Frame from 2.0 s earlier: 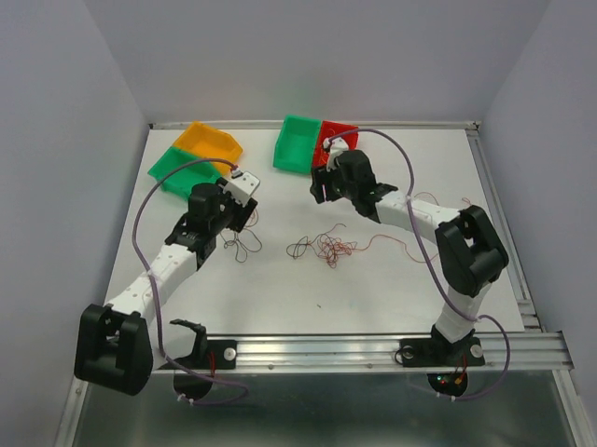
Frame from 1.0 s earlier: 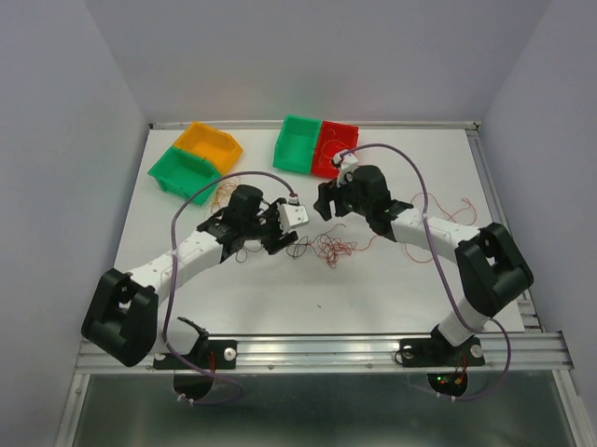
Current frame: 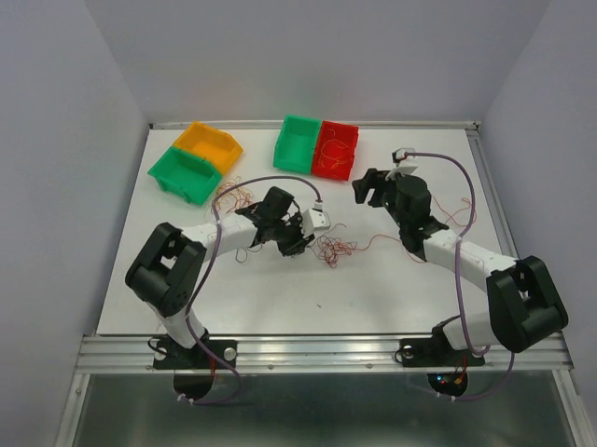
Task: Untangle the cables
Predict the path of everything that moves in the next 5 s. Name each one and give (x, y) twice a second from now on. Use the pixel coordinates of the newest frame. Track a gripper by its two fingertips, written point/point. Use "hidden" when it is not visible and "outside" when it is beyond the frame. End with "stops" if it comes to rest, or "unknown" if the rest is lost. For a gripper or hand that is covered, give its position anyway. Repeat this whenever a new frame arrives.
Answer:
black cable: (301, 247) (294, 228) (283, 185) (287, 157) (294, 143) (301, 131) (297, 143) (295, 149) hidden (295, 149) (295, 149)
crumpled dark red cable: (333, 248) (327, 242) (307, 217) (295, 202) stops
long orange-red cable: (418, 228) (416, 227) (406, 222) (394, 214) stops
robot's left gripper: (303, 246)/(304, 251) (294, 226)/(294, 226) (272, 164)/(272, 164) (274, 139)/(274, 139) (289, 113)/(289, 113) (289, 113)/(289, 113) (294, 138)/(294, 138) (287, 130)/(297, 142) (279, 162)/(286, 177) (294, 183)/(298, 195) (296, 185)/(298, 193)
robot's right gripper: (354, 181)/(375, 181) (350, 184)/(370, 182) (333, 197)/(351, 190) (311, 214)/(320, 200) (310, 199)/(324, 190) (325, 193)/(341, 187) (341, 187)/(359, 183) (342, 189)/(360, 185) (329, 206)/(343, 199) stops

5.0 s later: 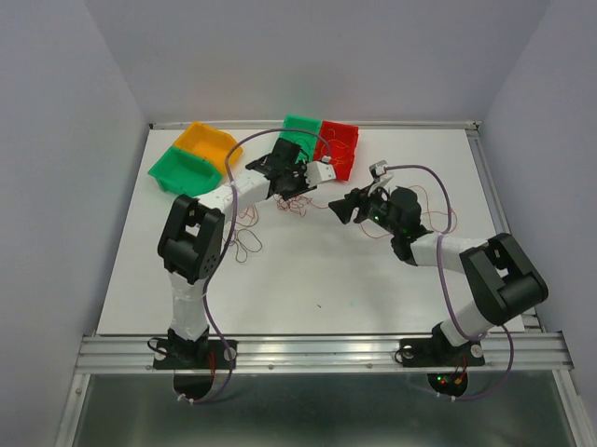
crumpled dark red cable: (292, 199) (297, 197) (301, 195) (301, 204) (296, 184) (290, 156) (209, 114) hidden hidden (181, 162) (182, 163)
long orange-red cable: (392, 212) (392, 211) (392, 210) (390, 212) (388, 212) (385, 212) (390, 224) (392, 228) stops
robot's left gripper: (295, 185)/(298, 193) (294, 188)/(294, 188) (299, 174)/(299, 174) (298, 181)/(298, 181) (307, 193)/(307, 193) (287, 148)/(287, 148) (176, 85)/(176, 85) (183, 140)/(183, 140) (169, 166)/(169, 166) (164, 151)/(164, 151) (155, 127)/(155, 127)
robot's right gripper: (327, 205)/(341, 197) (327, 205)/(341, 197) (319, 211)/(331, 199) (316, 206)/(328, 188) (315, 207)/(322, 193) (320, 204)/(320, 204) (332, 216)/(332, 216) (331, 218)/(331, 218) (330, 221)/(330, 221) stops

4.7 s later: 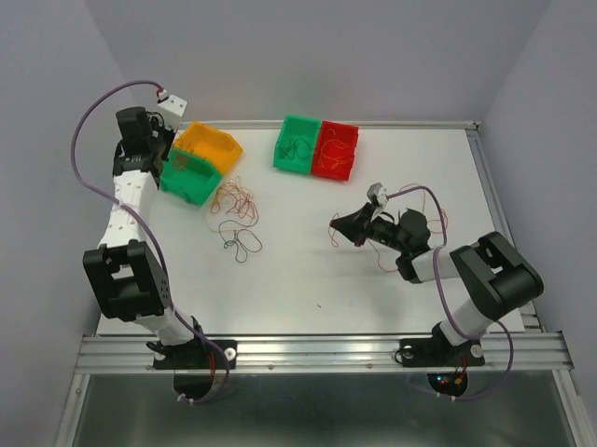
crumpled dark red cable: (181, 158) (183, 166) (186, 174) (190, 180) (190, 180) (190, 180) hidden (190, 180) stops
long orange-red cable: (392, 229) (392, 229) (392, 229) (391, 229) (385, 227) (366, 217) (350, 204) (345, 200) (346, 201) stops
robot's left gripper: (160, 140)/(160, 140) (159, 128)/(159, 128) (169, 158)/(169, 158) (172, 169)/(177, 172) (177, 127)/(193, 140) (234, 150)/(249, 165) (286, 169)/(294, 188) (303, 178)/(308, 197) (313, 177)/(316, 194) (314, 185)/(316, 201) (308, 181)/(313, 199)
robot's right gripper: (329, 223)/(329, 223) (328, 225)/(328, 225) (328, 226)/(328, 226) (327, 227)/(327, 227) (317, 224)/(317, 224) (292, 200)/(292, 200) (281, 165)/(281, 165) (279, 154)/(279, 154) (279, 154)/(279, 154) (284, 160)/(284, 160) (294, 153)/(294, 153)

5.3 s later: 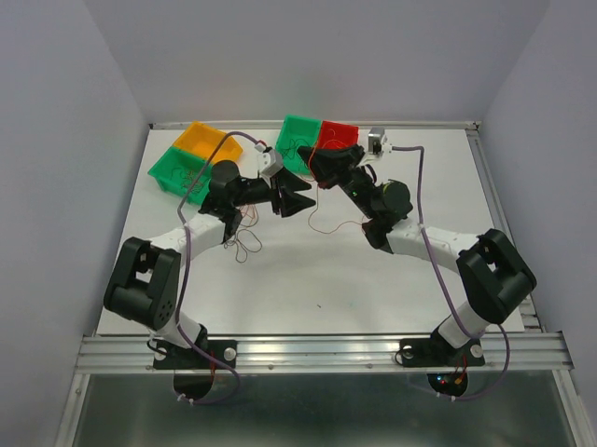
long orange-red cable: (352, 199) (353, 199) (355, 197) (356, 196) (356, 196) (356, 194) (337, 200) (319, 235) (318, 219) (322, 222) (322, 224)
robot's left gripper: (312, 186)/(316, 201) (324, 195)/(327, 205) (320, 188)/(324, 199) (317, 184)/(321, 198) (330, 199)/(332, 213) (333, 213)/(333, 213) (329, 205)/(329, 205) (325, 195)/(325, 195) (319, 163)/(319, 163) (330, 183)/(330, 183) (327, 214)/(327, 214)
robot's right gripper: (298, 147)/(298, 147) (299, 146)/(299, 146) (307, 139)/(307, 139) (311, 138)/(311, 138) (311, 138)/(311, 138) (318, 129)/(318, 129) (346, 103)/(346, 103) (324, 173)/(324, 173) (311, 216)/(311, 216) (324, 187)/(324, 187) (336, 170)/(336, 170)

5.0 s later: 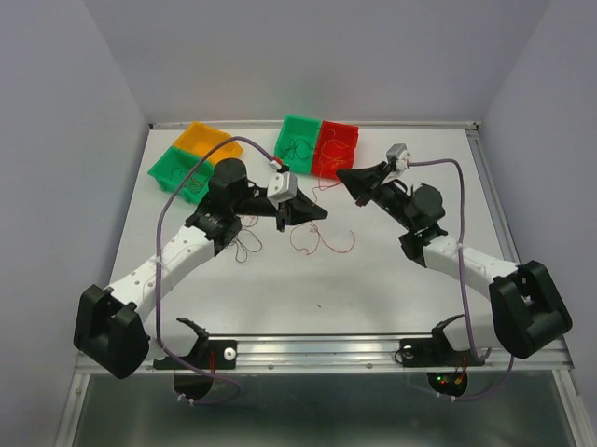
long orange-red cable: (322, 224) (318, 224) (316, 220) (321, 219) (322, 219) (319, 210) (324, 211) (324, 213) (323, 203) (321, 202) (319, 207)
robot's left gripper: (327, 214)/(327, 214) (321, 187)/(321, 187) (325, 171)/(325, 171) (329, 176)/(329, 176) (329, 172)/(329, 172) (297, 135)/(297, 135) (321, 175)/(321, 175) (314, 179)/(319, 191) (272, 157)/(286, 172) (276, 122)/(285, 153) (330, 147)/(328, 180)
robot's right gripper: (336, 170)/(336, 170) (322, 191)/(322, 191) (314, 221)/(319, 192) (308, 223)/(314, 197) (305, 209)/(305, 209) (310, 205)/(310, 205) (309, 181)/(309, 181) (312, 167)/(312, 167) (316, 163)/(316, 163) (315, 169)/(315, 169) (311, 175)/(311, 175)

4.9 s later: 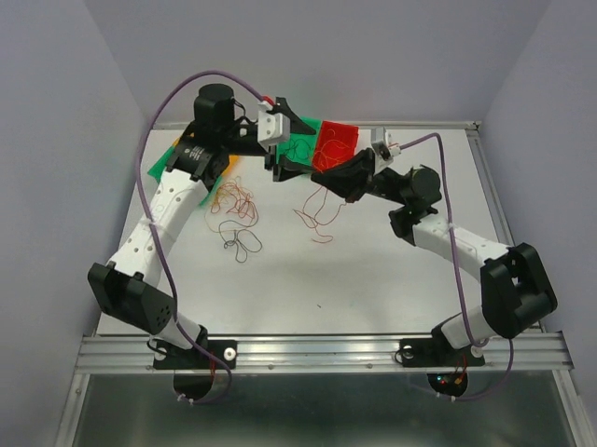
long orange-red cable: (319, 207) (318, 209) (322, 207) (323, 207) (325, 206) (328, 204) (329, 208) (333, 215) (309, 183) (265, 124) (226, 96)
robot's left gripper: (316, 133)/(316, 168) (330, 154)/(327, 186) (315, 150)/(314, 182) (329, 165)/(326, 196) (335, 178)/(336, 204) (340, 179)/(341, 205) (347, 187)/(351, 210) (352, 202)/(352, 202) (338, 197)/(338, 197) (285, 138)/(285, 138) (227, 68)/(227, 68)
robot's right gripper: (312, 175)/(312, 175) (311, 178)/(311, 178) (315, 172)/(315, 172) (315, 169)/(315, 169) (321, 156)/(321, 156) (322, 152)/(322, 152) (319, 155)/(319, 155) (323, 157)/(323, 157) (333, 174)/(344, 165) (336, 181)/(354, 169) (337, 185)/(355, 173)

